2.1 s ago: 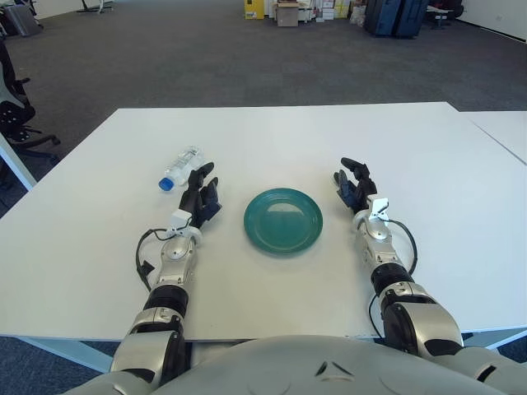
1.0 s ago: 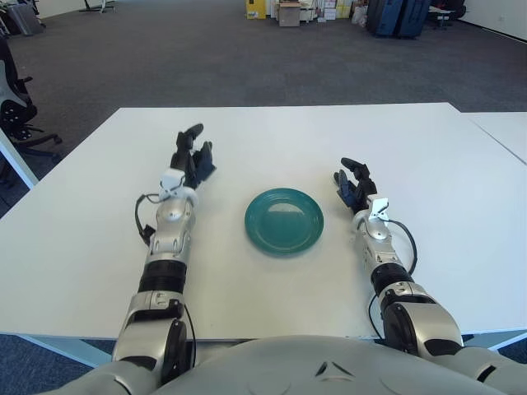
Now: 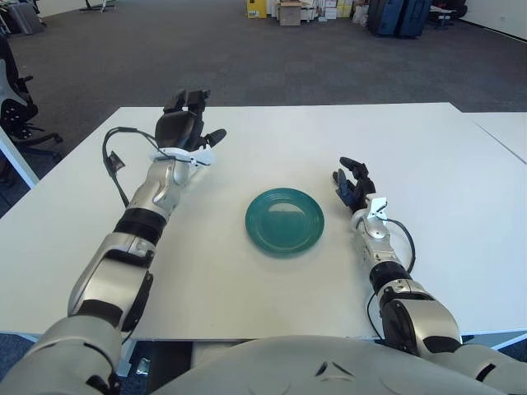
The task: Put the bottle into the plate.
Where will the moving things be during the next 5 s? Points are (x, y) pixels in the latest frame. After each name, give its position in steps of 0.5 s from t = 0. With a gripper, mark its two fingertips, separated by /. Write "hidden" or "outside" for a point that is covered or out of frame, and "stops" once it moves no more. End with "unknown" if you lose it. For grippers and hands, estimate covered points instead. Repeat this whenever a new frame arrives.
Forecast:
left gripper: (225, 132)/(207, 92) (217, 140)/(202, 97) (212, 149)/(194, 112) (208, 159)/(187, 126) (206, 164)/(185, 135) (205, 169)/(184, 143) (204, 174)/(183, 151) (203, 176)/(183, 153) (203, 177)/(182, 154) (198, 182)/(178, 156) (198, 182)/(178, 156)

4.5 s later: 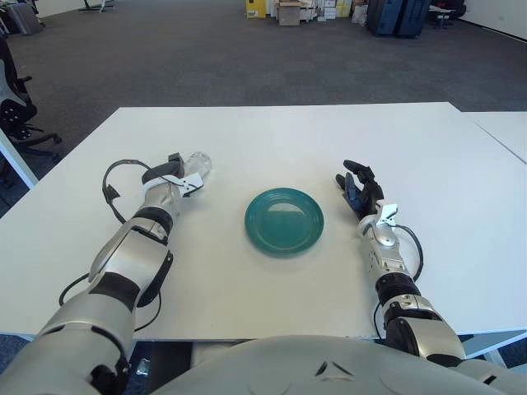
clear bottle with blue cap: (185, 172) (186, 172) (186, 173) (189, 173) (200, 168) (212, 163) (221, 169) hidden hidden (230, 174) (230, 174)
left gripper: (198, 182)/(178, 156) (198, 182)/(178, 156) (197, 182)/(179, 156) (197, 183)/(183, 156) (207, 179)/(196, 151) (226, 162)/(219, 139) (250, 140)/(250, 126) (265, 156)/(268, 145) (265, 165)/(269, 155) (249, 163)/(249, 147) (229, 160)/(231, 129)

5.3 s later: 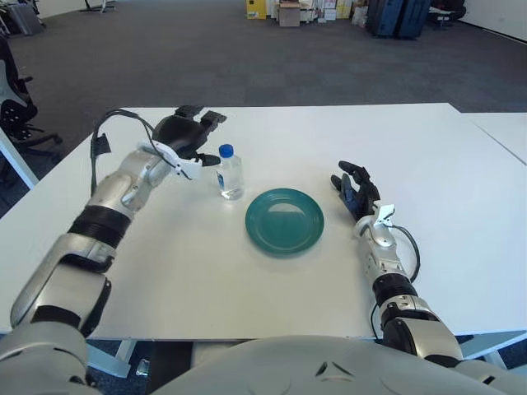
left gripper: (220, 160)/(225, 118) (210, 168)/(224, 120) (209, 170)/(224, 120) (216, 171)/(225, 123) (225, 171)/(226, 127) (232, 172)/(226, 130) (233, 172)/(227, 133) (234, 174)/(227, 137) (233, 173)/(227, 140) (234, 175)/(226, 144) (238, 180)/(225, 152)

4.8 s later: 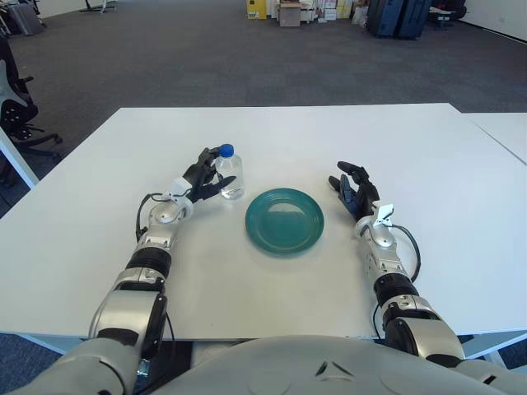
clear bottle with blue cap: (230, 174) (234, 174) (238, 174) (241, 174) (241, 172) (241, 167) (241, 163) (239, 165) (239, 166) (240, 165) (242, 162)
left gripper: (236, 178)/(224, 149) (241, 184)/(226, 158) (246, 187)/(230, 161) (249, 189)/(233, 161) (249, 186)/(233, 158) (250, 180)/(234, 155) (251, 176)/(235, 153) (246, 177)/(234, 153) (246, 179)/(235, 154) (247, 177)/(237, 153) (248, 174)/(239, 148)

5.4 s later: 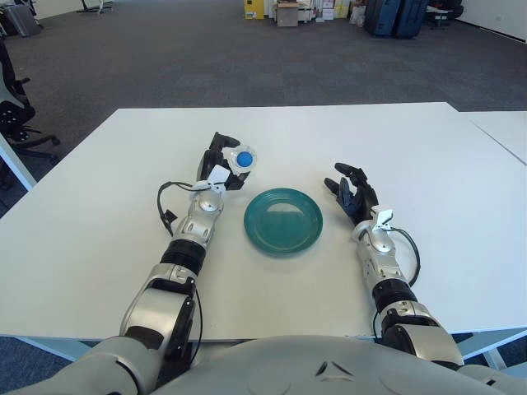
clear bottle with blue cap: (243, 159) (245, 158) (254, 168) (263, 178) (265, 187) (266, 195) (268, 203) (266, 206) (263, 209) (262, 207) (268, 208)
left gripper: (249, 172)/(240, 143) (249, 173)/(244, 141) (254, 184)/(256, 150) (258, 195)/(268, 160) (259, 203)/(271, 168) (261, 211)/(273, 177) (262, 218)/(275, 185) (260, 221)/(275, 189) (257, 224)/(275, 195) (257, 224)/(276, 194) (259, 219)/(277, 189)

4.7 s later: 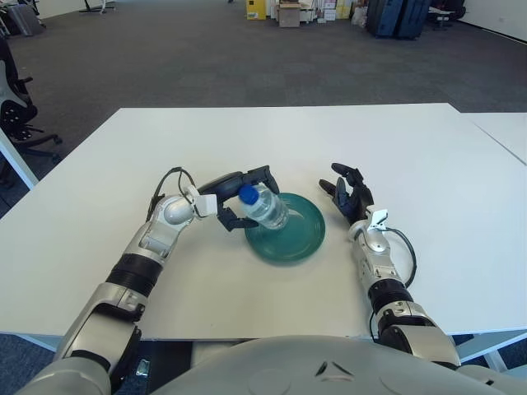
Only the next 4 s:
clear bottle with blue cap: (264, 207) (270, 209) (279, 216) (284, 221) stops
left gripper: (258, 224)/(278, 193) (260, 216)/(276, 186) (262, 209)/(276, 182) (261, 205)/(275, 180) (262, 197)/(274, 174) (248, 160)/(254, 145) (230, 140)/(229, 128) (220, 150)/(217, 136) (219, 159)/(217, 144)

